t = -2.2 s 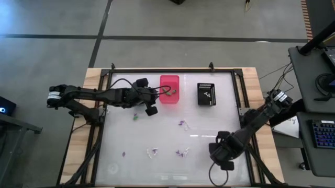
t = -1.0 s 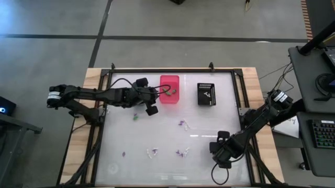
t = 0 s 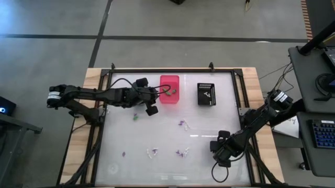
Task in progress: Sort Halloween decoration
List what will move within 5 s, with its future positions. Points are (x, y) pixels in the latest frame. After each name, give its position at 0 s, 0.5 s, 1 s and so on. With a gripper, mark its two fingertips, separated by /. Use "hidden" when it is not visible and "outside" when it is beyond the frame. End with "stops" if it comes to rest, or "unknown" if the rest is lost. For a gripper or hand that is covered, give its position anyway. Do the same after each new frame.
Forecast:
small green decoration: hidden hidden hidden hidden (180, 110) (169, 88) (167, 79) (167, 82) (168, 85) (169, 89) (169, 89)
robot's left gripper: (158, 92)/(159, 95) (158, 92)/(159, 95) (158, 92)/(159, 95) (158, 92)/(159, 95) (160, 95)/(161, 98) (152, 92)/(153, 95) (148, 93)/(149, 96) (149, 100)/(150, 103) (150, 109)/(150, 112) (149, 126)/(148, 129) (144, 142)/(143, 144)
robot's right gripper: (220, 153)/(220, 149) (220, 152)/(220, 151) (221, 147)/(221, 147) (203, 133)/(204, 133) (181, 111)/(181, 111) (166, 85)/(166, 85) (167, 80)/(167, 80) (167, 79)/(168, 79) (167, 82)/(169, 79) (175, 97)/(176, 94) (180, 109)/(180, 107)

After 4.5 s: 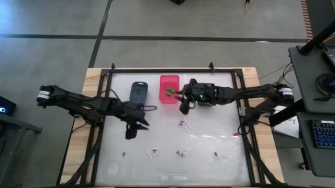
small white bone: (148, 151) (148, 151) (148, 151) hidden hidden hidden hidden hidden hidden (168, 119) (168, 119)
robot's left gripper: (149, 126)/(148, 129) (144, 142)/(143, 144) (149, 145)/(145, 150) (149, 148)/(146, 152) (150, 149)/(147, 152) (149, 150)/(147, 152) (147, 150)/(147, 150) (153, 139)/(153, 139) (159, 121)/(159, 121) (168, 119)/(168, 119) (168, 118)/(168, 118)
robot's right gripper: (175, 97)/(176, 94) (180, 109)/(180, 107) (181, 111)/(182, 109) (182, 111)/(182, 109) (182, 111)/(182, 109) (182, 111)/(182, 109) (182, 111)/(182, 109) (179, 113)/(180, 111) (177, 119)/(177, 116) (171, 120)/(171, 117) (170, 120)/(170, 117)

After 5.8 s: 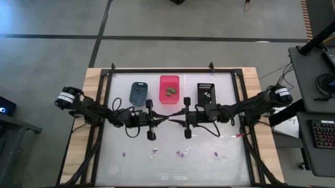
small white bone: (169, 118) (170, 115) (174, 104) hidden hidden hidden hidden hidden hidden hidden hidden
robot's left gripper: (169, 117)/(169, 117) (168, 117)/(168, 117) (169, 114)/(169, 117) (169, 114)/(169, 117) (169, 113)/(169, 117) (170, 116)/(171, 119) (177, 123)/(177, 126) (180, 124)/(179, 129) (180, 122)/(180, 126) stops
robot's right gripper: (169, 119)/(169, 116) (169, 118)/(169, 118) (179, 95)/(179, 95) (204, 90)/(204, 90) (203, 91)/(205, 90) (200, 92)/(203, 90) (196, 91)/(199, 89) stops

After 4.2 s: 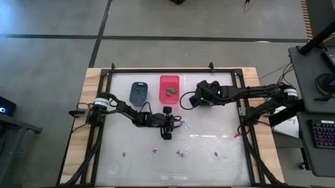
robot's left gripper: (180, 122)/(180, 126) (180, 122)/(180, 126) (181, 123)/(181, 127) (181, 125)/(181, 125) (173, 119)/(173, 119) (143, 95)/(143, 95) (138, 93)/(138, 93) (137, 91)/(139, 93) (145, 87)/(147, 89) (148, 81)/(150, 84) (149, 77)/(150, 80)
robot's right gripper: (197, 92)/(199, 90) (197, 92)/(199, 90) (197, 92)/(199, 91) (197, 92)/(199, 91) (197, 93)/(199, 91) (197, 93)/(199, 92) (195, 94)/(198, 93) (191, 104)/(193, 103) (194, 127)/(195, 125) (205, 149)/(207, 147) (217, 152)/(219, 151)

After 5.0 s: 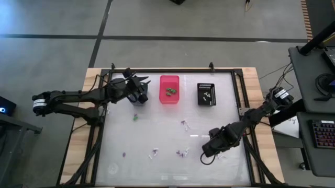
robot's left gripper: (149, 77)/(150, 80) (148, 78)/(150, 81) (148, 78)/(150, 81) (148, 78)/(150, 81) (148, 78)/(150, 81) (150, 81)/(152, 84) (151, 82)/(153, 85) (152, 83)/(153, 86) (151, 88)/(152, 90) (152, 93)/(153, 96) (152, 98)/(153, 101)
robot's right gripper: (217, 152)/(219, 151) (225, 157)/(226, 154) (227, 160)/(228, 157) (224, 159)/(225, 156) (224, 158)/(224, 158) (226, 148)/(226, 148) (198, 125)/(198, 125) (201, 92)/(201, 92) (206, 87)/(206, 87) stops

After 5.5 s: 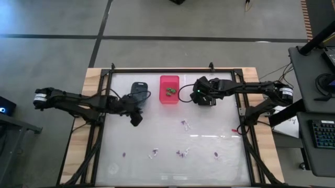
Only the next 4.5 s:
small green decoration: hidden hidden hidden hidden hidden hidden (162, 95) (165, 91) (168, 89) (169, 91)
robot's left gripper: (141, 110)/(143, 112) (133, 117)/(135, 118) (132, 117)/(135, 120) (134, 118)/(136, 120) (135, 120)/(135, 120) (140, 120)/(141, 120) (157, 104)/(157, 104) (164, 91)/(164, 91) (165, 87)/(166, 89) (166, 88)/(168, 91)
robot's right gripper: (199, 90)/(202, 88) (195, 91)/(197, 89) (194, 92)/(197, 90) (194, 92)/(197, 90) (194, 92)/(197, 90) (194, 92)/(197, 90) (194, 91)/(197, 90) (194, 92)/(196, 90) (194, 92)/(196, 90) (192, 98)/(194, 96)

